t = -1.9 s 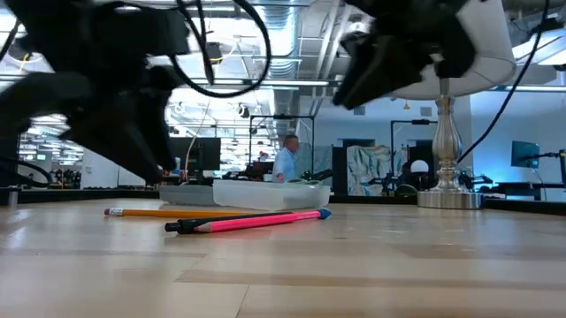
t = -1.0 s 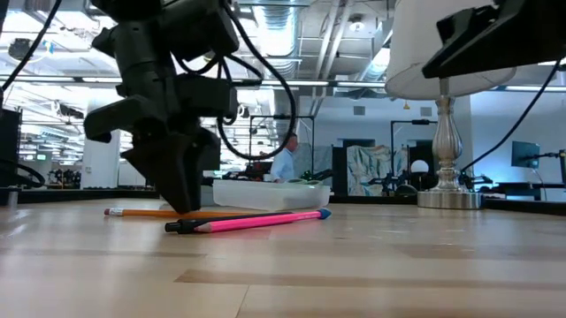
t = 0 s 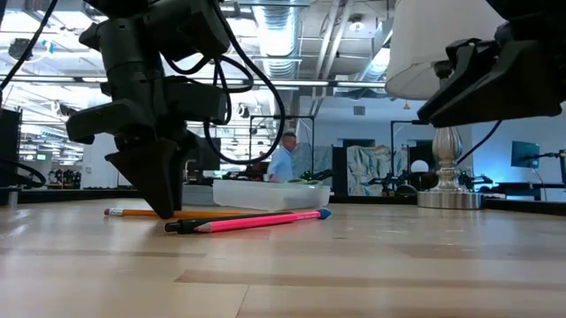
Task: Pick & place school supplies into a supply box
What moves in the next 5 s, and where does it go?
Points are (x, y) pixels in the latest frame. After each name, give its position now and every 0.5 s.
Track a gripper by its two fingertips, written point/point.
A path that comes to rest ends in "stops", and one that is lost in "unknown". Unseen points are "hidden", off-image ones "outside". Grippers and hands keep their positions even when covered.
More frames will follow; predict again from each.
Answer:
orange pencil: (187, 214) (168, 214) (155, 214) (154, 213) (153, 212) (156, 207) (163, 198) (176, 186) (233, 151) (263, 152) (267, 154)
robot's left gripper: (173, 216)/(165, 218) (147, 221)/(147, 221) (120, 225)/(118, 225) (130, 224)/(130, 224) (126, 220)/(125, 220) (129, 217)/(129, 218) (144, 198)/(144, 199) (159, 188)/(159, 188) (221, 149)/(221, 150) (264, 151)/(264, 151) (263, 157)/(264, 157)

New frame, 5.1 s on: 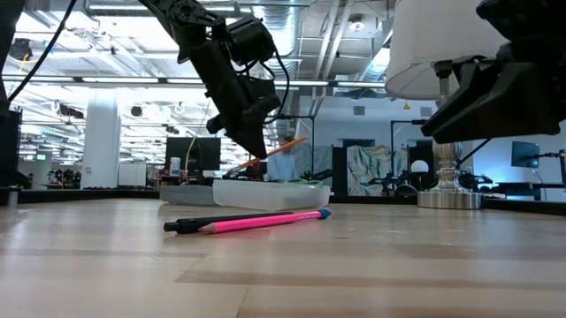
orange pencil: (267, 155) (277, 184) stops
pink pencil with blue eraser: (264, 222) (264, 222) (264, 222) (264, 222) (264, 222) (264, 222) (265, 222) (268, 221) (271, 219) (290, 218) (314, 217)
black pen: (230, 222) (230, 222) (230, 222) (230, 222) (230, 222) (230, 222) (230, 222) (227, 220) (214, 214) (209, 208) (209, 208)
robot's left gripper: (263, 158)/(263, 158) (258, 159)/(262, 159) (262, 158)/(266, 158) (249, 153)/(249, 155) (191, 112)/(190, 116) (151, 91)/(150, 93) (151, 85)/(151, 88) stops
robot's right gripper: (434, 138)/(423, 132) (434, 139)/(423, 133) (432, 138)/(422, 132) (388, 102)/(376, 100) (329, 149)/(316, 143) (317, 200)/(305, 192) (328, 212)/(314, 206) (325, 221)/(313, 214) (336, 223)/(335, 222) (355, 227)/(353, 226) (372, 218)/(366, 216)

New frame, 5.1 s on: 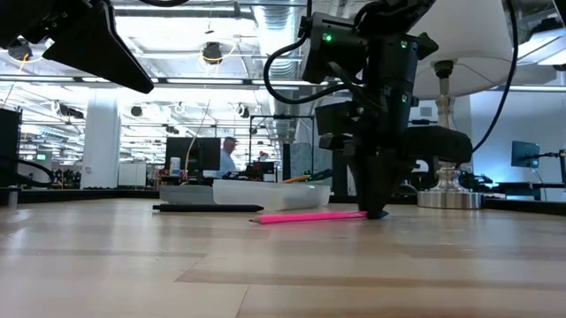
pink pencil with blue eraser: (318, 216) (317, 216) (313, 211) (300, 197) (281, 166) (271, 158) (265, 162) (264, 180) stops
robot's left gripper: (151, 85)/(151, 88) (151, 85)/(151, 88) (151, 85)/(151, 88) (149, 85)/(149, 87) (131, 125)/(131, 129) (131, 125)/(131, 130) (134, 121)/(134, 126) (134, 121)/(134, 126) (132, 123)/(131, 129) (152, 144)/(151, 151) (183, 175)/(181, 181)
robot's right gripper: (373, 218)/(368, 217) (372, 218)/(371, 217) (369, 214)/(369, 214) (352, 200)/(352, 200) (325, 161)/(325, 161) (303, 152)/(303, 152) (298, 158)/(297, 157) (299, 159)/(296, 156) (303, 162)/(300, 159) (313, 154)/(309, 152) (350, 161)/(342, 158)

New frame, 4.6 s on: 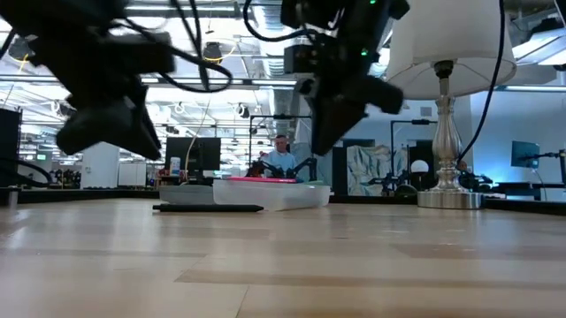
robot's left gripper: (159, 148)/(158, 155) (185, 180)/(183, 186) (199, 205)/(197, 208) (186, 212)/(183, 214) (176, 214)/(175, 215) (176, 215)/(175, 215) (180, 214)/(179, 215) (184, 214)/(184, 214) stops
robot's right gripper: (318, 153)/(314, 150) (360, 165)/(352, 162) (398, 193)/(388, 186) (409, 212)/(401, 204) (385, 191)/(381, 183) (369, 79)/(362, 75) outside outside outside outside outside

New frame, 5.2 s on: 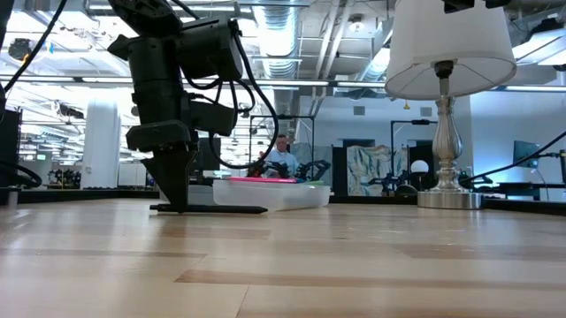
pink pencil with blue eraser: (264, 180) (264, 180) (264, 180) (264, 180) (267, 183) (267, 184) (267, 184) (267, 184) (270, 183) (274, 183) (287, 183)
black pen: (209, 208) (215, 204) (236, 187) (287, 148) (283, 164) (282, 181) (282, 182) (282, 182) (283, 182) (286, 182) (294, 183)
robot's left gripper: (184, 210)/(183, 211) (185, 209)/(184, 210) (208, 189)/(207, 189) (269, 155)/(270, 155) (268, 171)/(269, 172) (264, 170)/(267, 171) (246, 156)/(250, 160) (230, 164)/(231, 168) (222, 193)/(223, 196) (217, 203)/(217, 206) (217, 208)/(215, 212)
robot's right gripper: outside outside outside outside outside outside outside (410, 8)/(404, 10) stops

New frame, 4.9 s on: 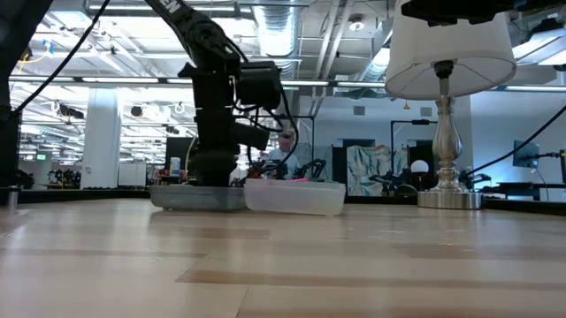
pink pencil with blue eraser: (285, 183) (296, 182) (299, 181) (292, 181) (285, 180) (285, 180) (285, 180) (290, 178) (300, 175) stops
translucent supply box with gray lid: (249, 197) (257, 199) (257, 200) (244, 200) (231, 200) (231, 200) (230, 200) (234, 195) (245, 183) (253, 178) (263, 178)
robot's left gripper: (217, 207)/(216, 211) (212, 211)/(207, 216) (206, 215)/(200, 221) (213, 174)/(208, 180) (203, 133)/(201, 140) (138, 137)/(138, 144) (112, 195)/(108, 202) (137, 199)/(132, 205) (157, 169)/(153, 174) (164, 148)/(161, 152) (184, 136)/(182, 139)
robot's right gripper: (408, 8)/(402, 10) (409, 12)/(403, 15) (385, 89)/(380, 89) (342, 146)/(339, 144) (326, 180)/(325, 178) (332, 186)/(330, 184) (333, 187)/(331, 185) stops

